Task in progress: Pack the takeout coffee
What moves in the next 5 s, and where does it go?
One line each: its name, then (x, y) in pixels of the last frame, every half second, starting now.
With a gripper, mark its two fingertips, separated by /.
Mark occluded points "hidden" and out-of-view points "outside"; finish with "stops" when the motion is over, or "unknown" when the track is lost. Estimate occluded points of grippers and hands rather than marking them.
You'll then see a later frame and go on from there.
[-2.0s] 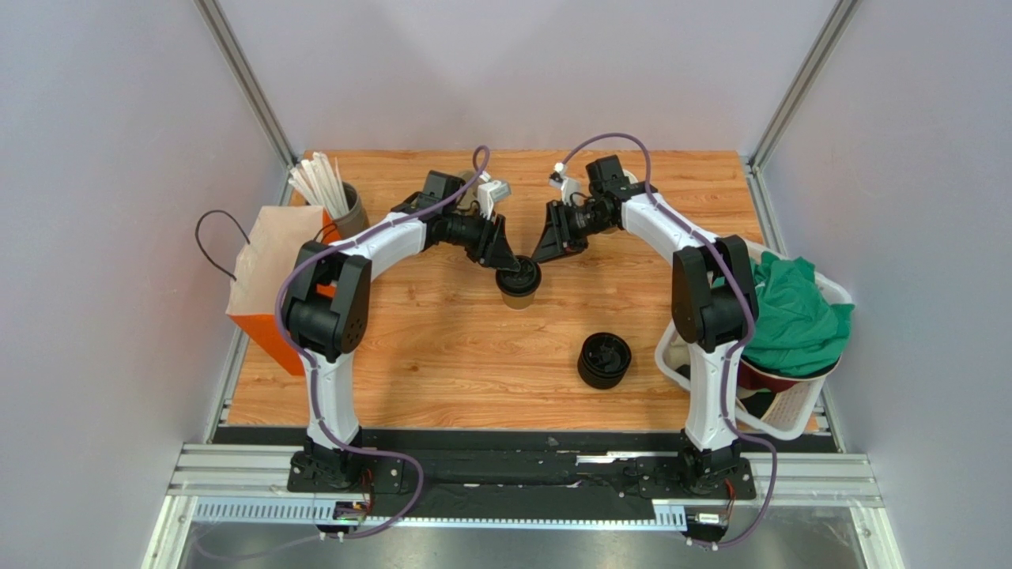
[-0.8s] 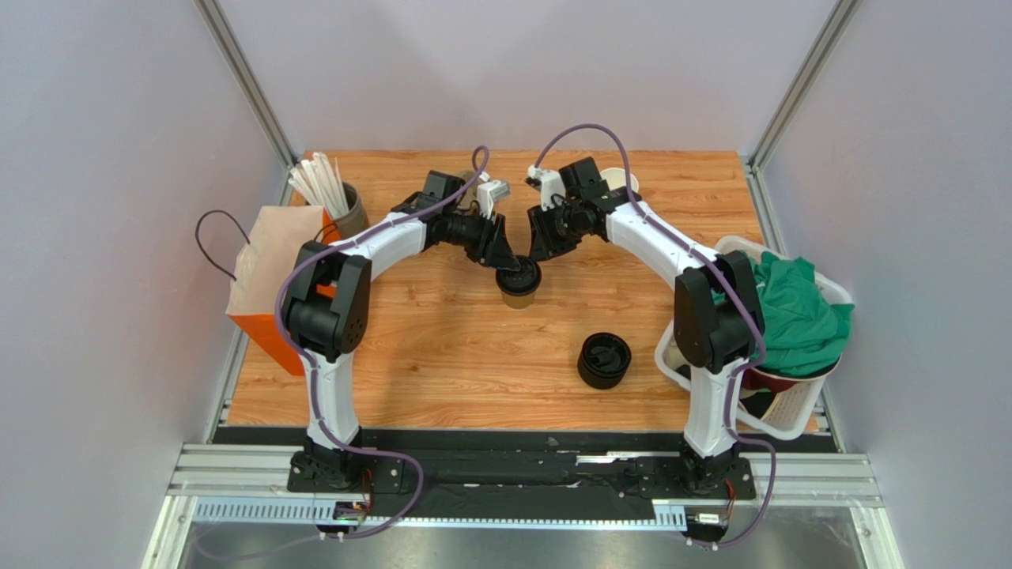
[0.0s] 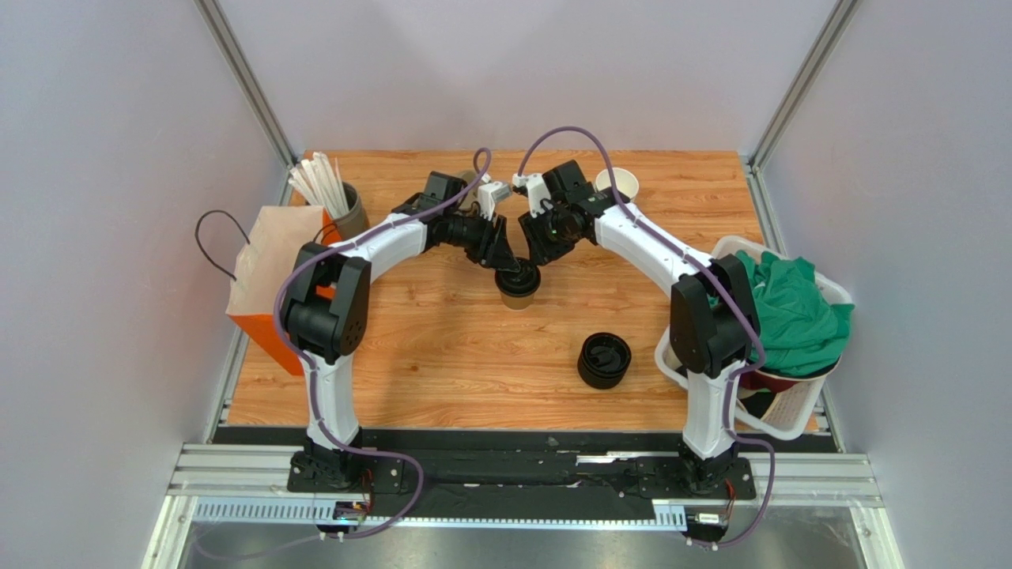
robot's left gripper: (511, 264)/(519, 270) (509, 263)/(519, 270) (504, 265)/(519, 274) (504, 252)/(523, 264) (480, 255)/(500, 266) (472, 272)/(493, 284) (469, 274)/(490, 286) (471, 275)/(491, 287) (470, 275)/(491, 286) (475, 267)/(495, 277) (480, 268)/(495, 275)
robot's right gripper: (533, 262)/(542, 257) (535, 257)/(546, 250) (527, 271)/(543, 264) (523, 273)/(539, 267) (517, 272)/(530, 267) (513, 271)/(526, 268) (509, 271)/(521, 269) (505, 270)/(517, 268) (507, 268)/(515, 266) (515, 261)/(523, 260) (519, 257)/(527, 256)

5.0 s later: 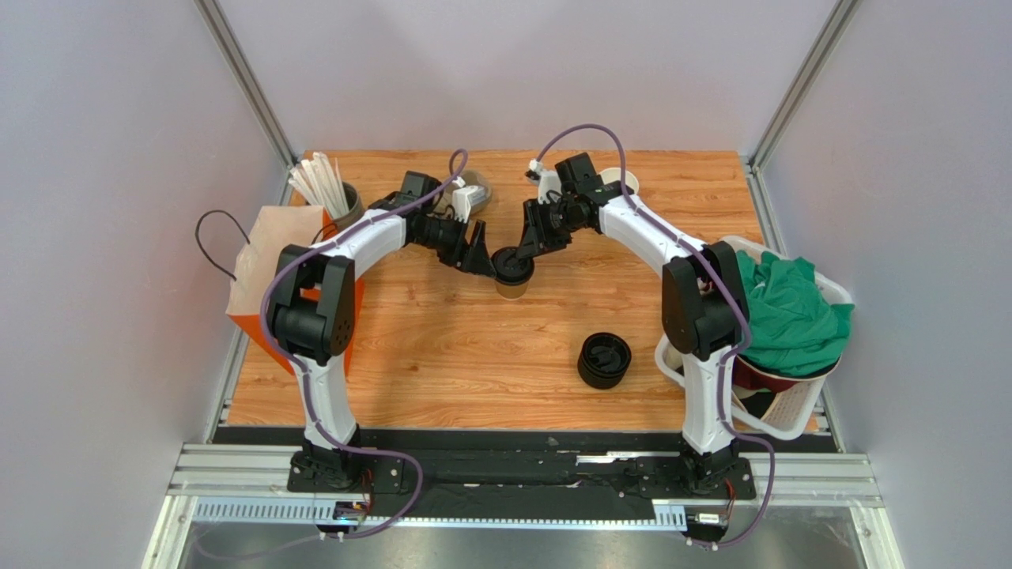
robot's left gripper: (479, 268)/(495, 275) (480, 266)/(497, 272) (482, 269)/(498, 272) (480, 262)/(498, 267) (481, 249)/(500, 255) (480, 257)/(501, 263) (477, 237)/(497, 247) (476, 246)/(495, 257) (468, 251)/(486, 265) (425, 254)/(444, 268) (421, 250)/(438, 273)
robot's right gripper: (520, 257)/(528, 256) (523, 255)/(531, 254) (525, 253)/(534, 252) (528, 254)/(536, 252) (529, 257)/(538, 255) (529, 258)/(537, 256) (530, 257)/(541, 255) (537, 255)/(552, 252) (555, 250)/(566, 239) (543, 298)/(547, 278) (520, 269)/(530, 235)

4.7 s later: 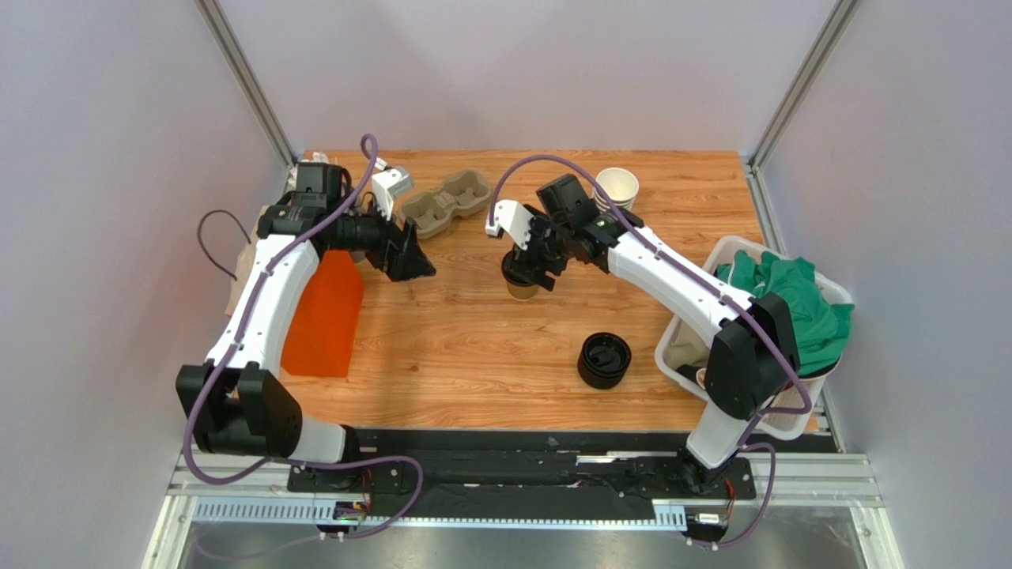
brown coffee cup with black lid: (523, 272) (523, 272) (523, 272) (523, 272) (527, 270) (541, 258) (547, 250) stops
robot's right gripper: (528, 280)/(538, 247) (519, 269)/(530, 238) (525, 282)/(535, 244) (520, 282)/(530, 246) (522, 275)/(534, 250) (533, 255)/(560, 239) (533, 230)/(567, 224) (531, 233)/(567, 234) (533, 229)/(574, 221) (568, 257)/(582, 217) (559, 258)/(555, 220)

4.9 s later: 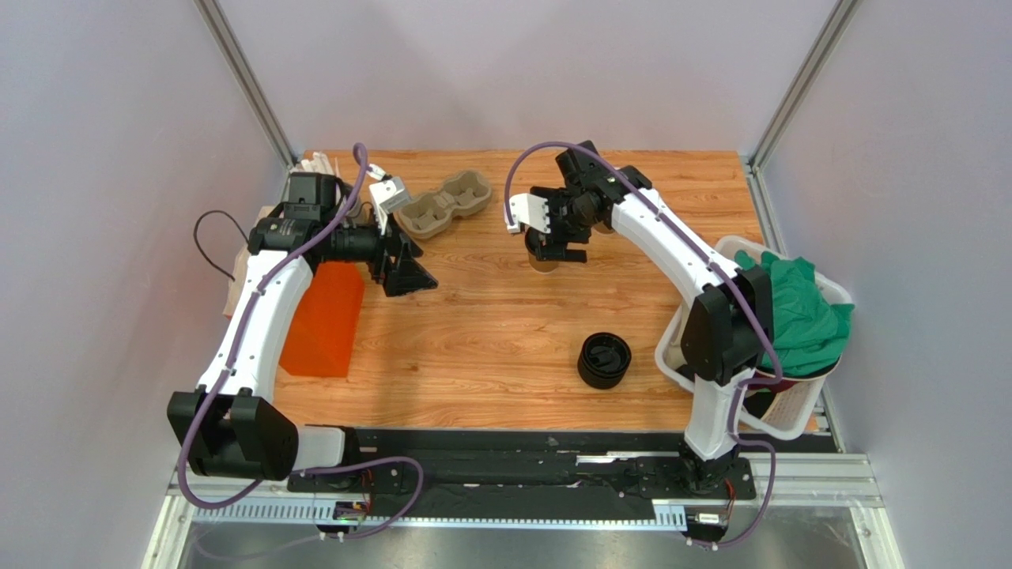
robot's left gripper: (424, 254)/(437, 283) (424, 255)/(438, 283) (425, 256)/(438, 283) (425, 256)/(439, 283) (426, 257)/(439, 283) (426, 257)/(439, 283) (426, 257)/(439, 283) (427, 258)/(440, 283) (427, 258)/(440, 283) (425, 249)/(439, 276) (404, 214)/(425, 252)
robot's right gripper: (561, 258)/(558, 218) (556, 255)/(552, 229) (561, 253)/(558, 233) (561, 253)/(558, 238) (557, 255)/(553, 236) (554, 255)/(550, 234) (552, 255)/(549, 238) (549, 254)/(547, 244) (549, 251)/(549, 251) (553, 254)/(553, 253) (556, 256)/(556, 256)

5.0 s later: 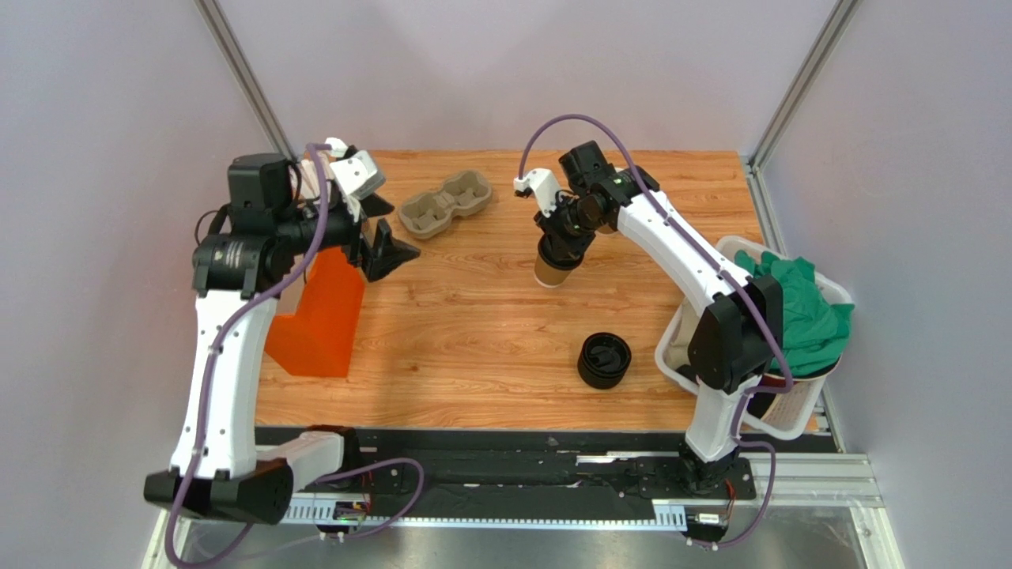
orange paper bag: (296, 291) (296, 291) (299, 292) (299, 293) (305, 294) (317, 295) (346, 302) (397, 313) (406, 316) stops
robot's left gripper: (395, 210)/(420, 250) (319, 207)/(362, 233) (315, 255)/(355, 275) (323, 245)/(359, 267) (356, 259)/(366, 267) (374, 263)/(377, 266) (398, 263)/(400, 266) (435, 276)/(436, 279) (455, 281)/(456, 285) (452, 259)/(460, 298) (395, 224)/(426, 267)

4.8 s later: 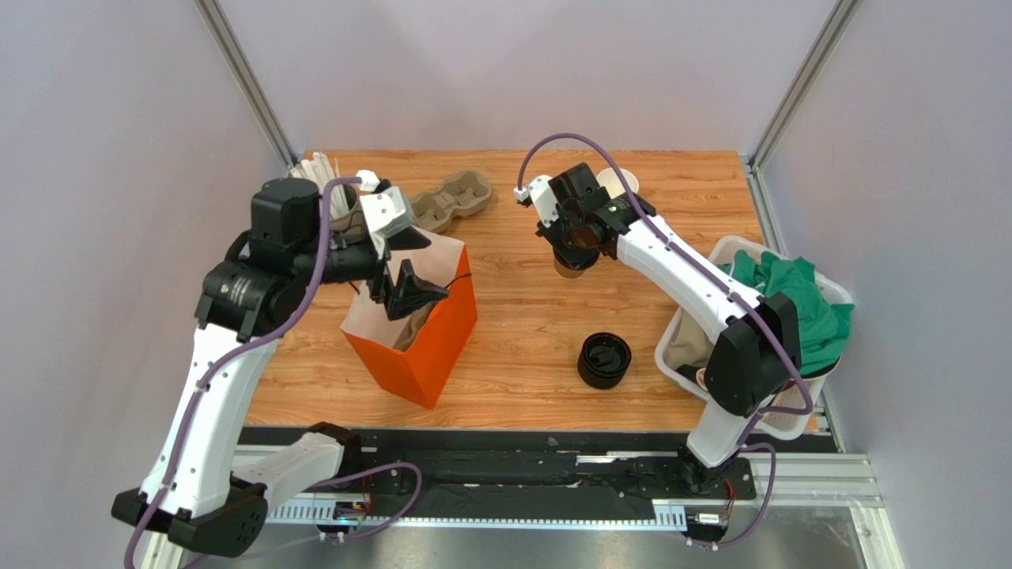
brown coffee cup with black lid: (572, 253) (572, 253) (573, 253) (582, 248) (603, 232) (608, 219) (610, 214) (612, 196) (548, 167) (502, 211) (489, 246)
orange paper bag: (410, 318) (410, 318) (410, 317) (411, 313) (421, 302) (468, 295) (487, 283) (482, 279) stops
robot's left gripper: (432, 244)/(449, 291) (348, 214)/(392, 245) (333, 222)/(368, 239) (365, 242)/(365, 242) (389, 225)/(389, 225) (443, 215)/(443, 215) (472, 197)/(472, 197) (478, 199)/(482, 203) (466, 195)/(475, 201) (447, 186)/(457, 192) (451, 190)/(456, 193)
robot's right gripper: (569, 256)/(569, 256) (570, 256)/(570, 255) (569, 256)/(569, 256) (571, 255)/(571, 255) (597, 236)/(597, 236) (616, 222)/(617, 222) (623, 217)/(623, 217) (617, 212)/(617, 212) (562, 162)/(562, 161) (496, 224)/(496, 223) (487, 247)/(487, 246)

